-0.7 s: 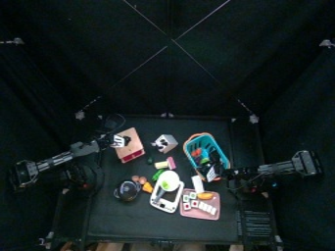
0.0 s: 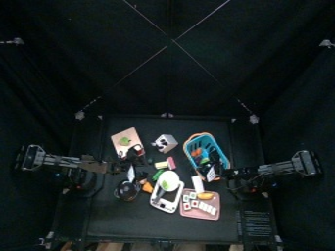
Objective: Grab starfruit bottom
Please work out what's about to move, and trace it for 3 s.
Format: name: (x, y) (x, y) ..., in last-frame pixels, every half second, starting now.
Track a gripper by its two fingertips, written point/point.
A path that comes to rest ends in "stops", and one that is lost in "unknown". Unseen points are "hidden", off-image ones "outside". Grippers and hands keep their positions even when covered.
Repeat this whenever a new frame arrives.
left gripper: (141, 185)/(146, 174) (150, 188)/(154, 177) (158, 191)/(161, 180) (163, 192)/(166, 182) (165, 191)/(168, 182) stops

